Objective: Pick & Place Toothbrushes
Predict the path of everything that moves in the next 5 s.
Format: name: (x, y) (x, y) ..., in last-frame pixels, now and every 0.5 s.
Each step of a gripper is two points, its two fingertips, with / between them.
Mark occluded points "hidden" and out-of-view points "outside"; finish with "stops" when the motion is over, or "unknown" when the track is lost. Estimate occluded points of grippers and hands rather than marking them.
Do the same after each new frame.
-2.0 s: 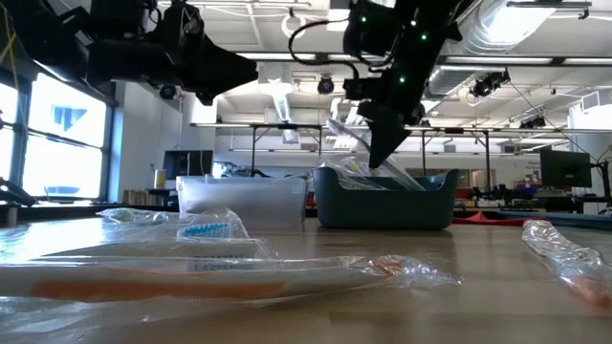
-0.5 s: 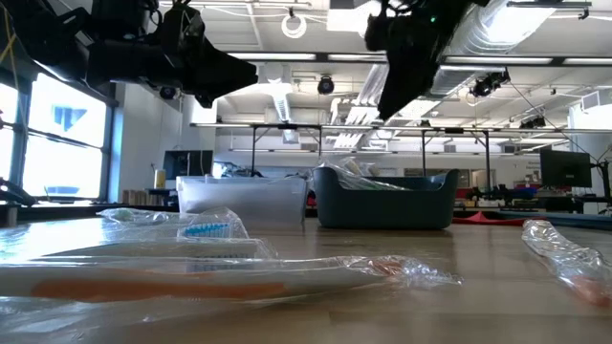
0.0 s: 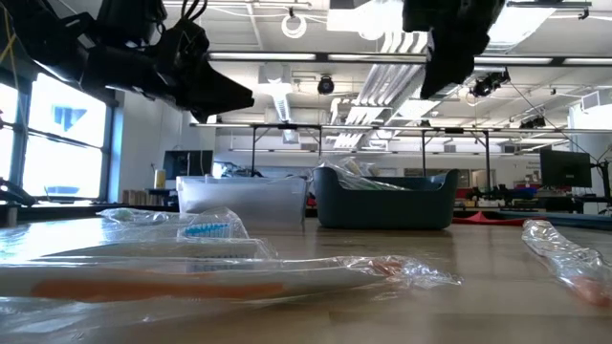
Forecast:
wrapped green toothbrush: (167, 221) (167, 221) (167, 221) (167, 221) (167, 221) (167, 221) (167, 221) (167, 221) (166, 222) (164, 222) (168, 205)
robot's left gripper: (255, 102)/(254, 95) (254, 108)/(253, 99) (244, 128)/(242, 118) (206, 143)/(203, 141) (180, 154)/(180, 154) (157, 169)/(155, 169) (152, 175)/(141, 177) (137, 200)/(127, 203) (139, 216)/(130, 219) (126, 230)/(117, 231) (117, 228)/(116, 228)
robot's right gripper: (422, 96)/(422, 97) (395, 73)/(395, 74) (386, 51)/(386, 51) (388, 62)/(388, 62) (389, 67)/(389, 67) stops

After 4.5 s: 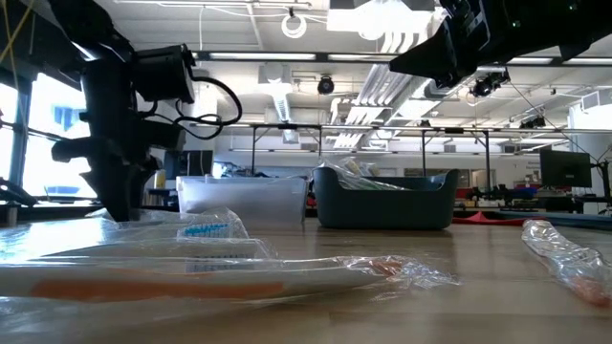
wrapped green toothbrush: (164, 222) (168, 205) (172, 188) (276, 93) (315, 63) (343, 57) (343, 57) (343, 63) (343, 68) (345, 64) (345, 59)
robot's left gripper: (126, 230)/(117, 231) (117, 228)/(116, 228) (123, 197)/(122, 197) (242, 125)/(242, 125) (308, 71)/(308, 71) (333, 87)/(333, 87) (333, 88)/(333, 88) (333, 87)/(333, 87) (333, 88)/(333, 88) stops
robot's right gripper: (389, 66)/(389, 67) (389, 67)/(389, 67) (389, 69)/(389, 69) (389, 69)/(389, 69) (388, 64)/(388, 64) (383, 58)/(383, 59) (360, 44)/(360, 55) (347, 43)/(350, 59) (346, 38)/(346, 51) (345, 38)/(344, 45) (344, 41)/(344, 43)

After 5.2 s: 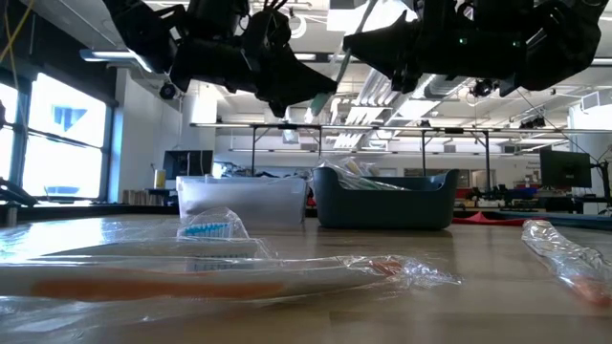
wrapped green toothbrush: (345, 58) (345, 58) (347, 68) (351, 84) (353, 99) (354, 114) (355, 128) (370, 143) (397, 169) (405, 183) (405, 183)
robot's left gripper: (337, 91)/(337, 89) (336, 97)/(337, 88) (335, 99)/(336, 90) (311, 103)/(311, 95) (268, 104)/(266, 96) (266, 102)/(264, 93) (267, 100)/(265, 91) (266, 106)/(263, 97) (265, 108)/(263, 99) (265, 110)/(263, 101) (264, 113)/(262, 105)
robot's right gripper: (344, 41)/(344, 43) (344, 42)/(344, 44) (344, 42)/(344, 45) (344, 53)/(344, 56) (356, 104)/(358, 106) (367, 127)/(369, 130) (338, 139)/(342, 142) (348, 126)/(360, 133) (389, 120)/(395, 121) (371, 91)/(375, 92) (378, 44)/(379, 47)

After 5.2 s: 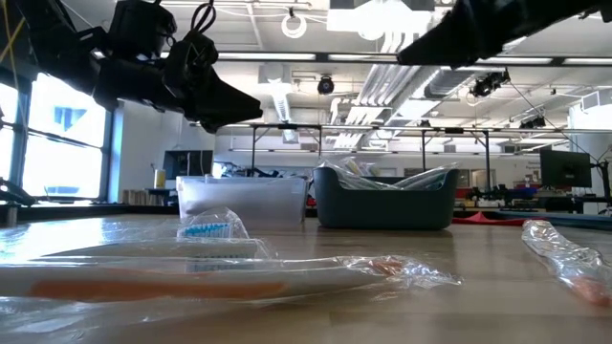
wrapped orange toothbrush: (570, 263) (570, 263) (570, 263) (560, 261) (509, 254) (459, 247) (443, 228) (409, 176) (381, 65) (372, 95) (375, 138)
wrapped orange and white toothbrush: (199, 281) (199, 281) (199, 281) (196, 281) (182, 279) (167, 277) stops
robot's left gripper: (264, 113)/(262, 105) (264, 113)/(262, 105) (264, 114)/(262, 104) (264, 114)/(262, 104) (264, 114)/(262, 105) (264, 114)/(262, 105) (256, 136)/(254, 129) (251, 147)/(248, 142) stops
robot's right gripper: (398, 55)/(397, 58) (458, 102)/(448, 109) (499, 147)/(480, 151) (551, 221)/(513, 220) (563, 255)/(523, 249) (536, 245)/(524, 244) (513, 235)/(510, 235) (468, 179)/(468, 180) (417, 77)/(417, 77) (398, 100)/(398, 100) (399, 139)/(400, 139)

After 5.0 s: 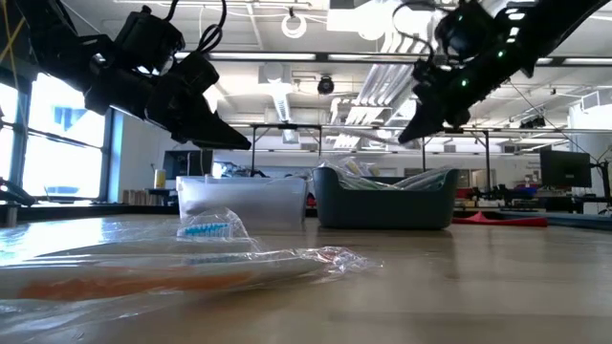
wrapped orange toothbrush: (375, 138) (375, 156) (375, 174) (375, 190) stops
robot's left gripper: (252, 146)/(248, 142) (252, 146)/(248, 142) (252, 145)/(248, 141) (252, 145)/(248, 142) (252, 145)/(248, 142) (252, 147)/(248, 143) (251, 147)/(248, 142) (252, 143)/(249, 136) (245, 147)/(245, 140) (243, 73)/(241, 52) (236, 90)/(236, 60)
robot's right gripper: (399, 139)/(400, 139) (395, 175)/(395, 175) (398, 188)/(398, 188) (396, 188)/(398, 186) (390, 151)/(394, 150) (389, 85)/(391, 90) (408, 77)/(408, 78) (428, 42)/(428, 42) (441, 36)/(441, 37) (442, 44)/(442, 44) (442, 48)/(442, 48)

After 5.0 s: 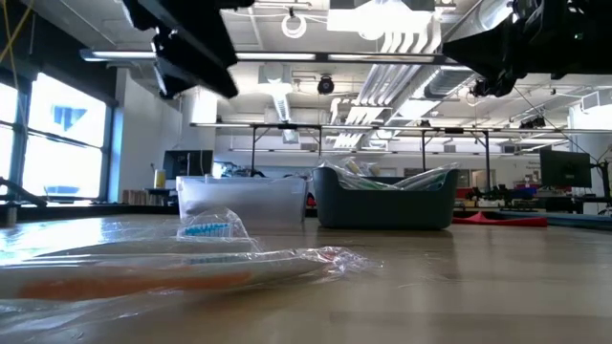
wrapped blue toothbrush: (132, 244) (132, 244) (132, 244) (132, 244) (132, 244) (107, 245) (105, 246) (95, 244) (70, 222) (117, 152) (177, 118)
robot's left gripper: (236, 90)/(236, 60) (205, 189)/(215, 174) (212, 202)/(227, 186) (215, 201)/(231, 184) (215, 205)/(232, 185) (198, 247)/(214, 233) (182, 265)/(196, 254) (180, 265)/(185, 262) (172, 257)/(173, 257) (246, 163)/(247, 162) (294, 84)/(294, 82)

